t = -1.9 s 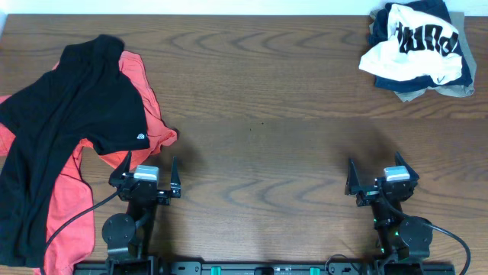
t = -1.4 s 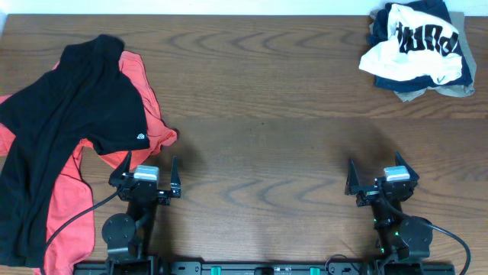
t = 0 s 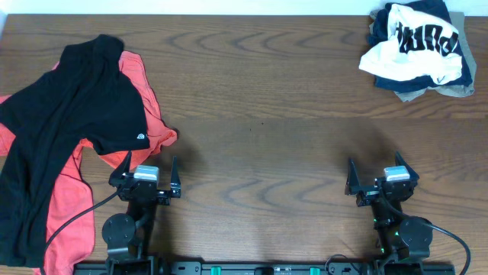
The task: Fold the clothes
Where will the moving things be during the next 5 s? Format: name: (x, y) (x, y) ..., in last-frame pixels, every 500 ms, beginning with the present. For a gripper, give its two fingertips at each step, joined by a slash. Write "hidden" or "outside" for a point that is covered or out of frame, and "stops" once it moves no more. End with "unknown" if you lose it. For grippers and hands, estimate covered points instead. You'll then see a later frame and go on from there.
left gripper: (130, 151)/(175, 156) (119, 142)/(170, 145) (110, 118)/(164, 120) (109, 87)/(162, 86) (114, 87)/(158, 86) (118, 104)/(154, 103) (122, 122)/(154, 120) (126, 141)/(153, 137) (134, 142)/(152, 139) (138, 142)/(148, 140) (137, 138)/(144, 136)
right gripper: (351, 157)/(397, 151) (351, 157)/(398, 151) (357, 149)/(406, 143) (354, 112)/(400, 100) (339, 97)/(378, 79) (334, 98)/(370, 80) (334, 97)/(371, 79) stops

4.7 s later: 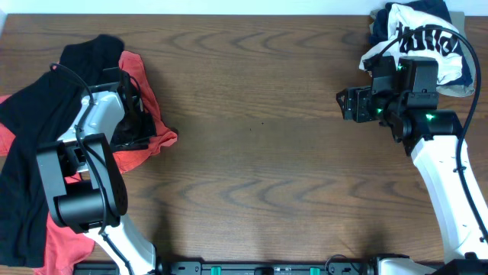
black T-shirt: (64, 128) (63, 128) (55, 124) (79, 101) (143, 90) (186, 73) (214, 88) (213, 85) (220, 88) (234, 90) (270, 85)
left gripper: (139, 142)/(146, 141) (135, 135)/(143, 134) (107, 75)/(114, 73) (53, 15)/(61, 14) outside outside (206, 11)/(214, 9) (215, 9)/(223, 8) (224, 8)/(232, 7) (210, 5)/(218, 4) (190, 6)/(198, 5)
right gripper: (337, 95)/(373, 79) (338, 95)/(374, 79) (339, 94)/(374, 78) (339, 93)/(374, 76) (329, 92)/(365, 75) (291, 86)/(326, 69) (266, 80)/(296, 63) (239, 85)/(265, 66) (216, 83)/(239, 68) (259, 79)/(270, 72) (321, 78)/(327, 73)

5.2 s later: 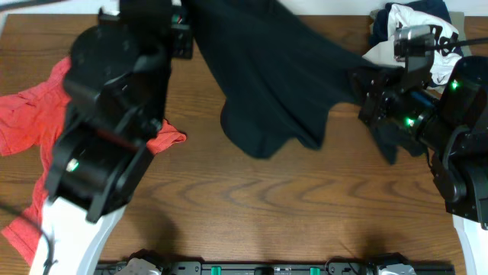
black T-shirt: (290, 81) (285, 99) (280, 117) (273, 127) (265, 132) (262, 134) (262, 134) (262, 134) (262, 134) (262, 134) (267, 128)
left gripper: (181, 8)/(188, 6) (191, 29)/(198, 28) (200, 50)/(208, 49) (203, 61)/(211, 61) (202, 67)/(210, 67) stops
right gripper: (351, 78)/(357, 73) (343, 84)/(347, 79) (335, 90)/(338, 85) (307, 105)/(312, 98) (265, 126)/(274, 115) (247, 142)/(253, 122) (246, 150)/(242, 124) (244, 154)/(228, 128) (247, 147)/(230, 123) (248, 136)/(236, 119) (279, 102)/(276, 93)

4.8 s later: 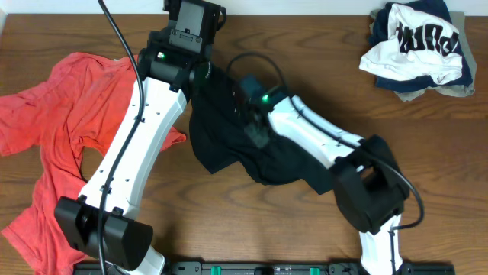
black T-shirt: (262, 133) (274, 121) (277, 87) (269, 74) (241, 131) (273, 120) (268, 119) (267, 130) stops
left gripper: (201, 69)/(209, 69) (201, 69)/(209, 69) (109, 34)/(116, 34) (34, 6)/(42, 6) outside (163, 27)/(170, 27) (193, 38)/(200, 38) (191, 66)/(198, 66) (190, 96)/(198, 96) (188, 119)/(197, 121) (177, 124)/(209, 127)
right gripper: (247, 130)/(240, 119) (326, 60)/(329, 53) (410, 49)/(413, 43) (476, 49)/(479, 43) (463, 74)/(466, 68) (413, 53)/(415, 47) (375, 61)/(376, 56) (371, 82)/(372, 77) (372, 95)/(373, 89) (371, 109)/(372, 103) (371, 115)/(375, 89)

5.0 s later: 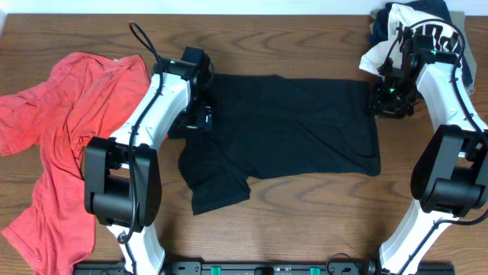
black T-shirt: (267, 130) (267, 130) (267, 130) (267, 130) (267, 130) (267, 128) (269, 125) (269, 125) (270, 126) (272, 129) (273, 120)
left gripper: (177, 124)/(209, 127) (146, 70)/(192, 70) (169, 150)/(208, 152) (188, 201)/(226, 204) (197, 204)/(223, 206) (207, 201)/(214, 202) (216, 176)/(224, 177) (216, 171)/(224, 173) (216, 169)/(223, 170) (209, 166)/(217, 168) (199, 141)/(207, 143)
right gripper: (371, 115)/(375, 89) (389, 108)/(393, 90) (380, 159)/(384, 136) (379, 157)/(384, 134) (379, 156)/(384, 133) (378, 155)/(383, 132) (372, 156)/(379, 135) (364, 166)/(371, 148) (364, 172)/(368, 162) (370, 178)/(373, 172) (383, 156)/(385, 150)

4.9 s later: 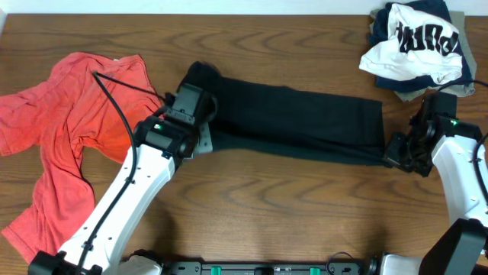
black T-shirt: (274, 121) (269, 115) (269, 115) (269, 115) (269, 115) (269, 115) (293, 123) (294, 121) (281, 120) (271, 119) (271, 119)
left gripper: (197, 147)/(204, 148) (210, 121)/(218, 122) (200, 107)/(235, 113) (176, 84)/(211, 87) (154, 78)/(191, 79) (154, 78)/(191, 79) (154, 73)/(191, 74) stops
right gripper: (384, 161)/(387, 156) (378, 134)/(380, 129) (368, 132)/(373, 118) (368, 133)/(373, 112) (364, 137)/(369, 115) (368, 136)/(370, 128) (399, 146)/(401, 139) (387, 122)/(389, 116) (335, 119)/(337, 110) (292, 119)/(293, 105) (284, 128)/(285, 104)

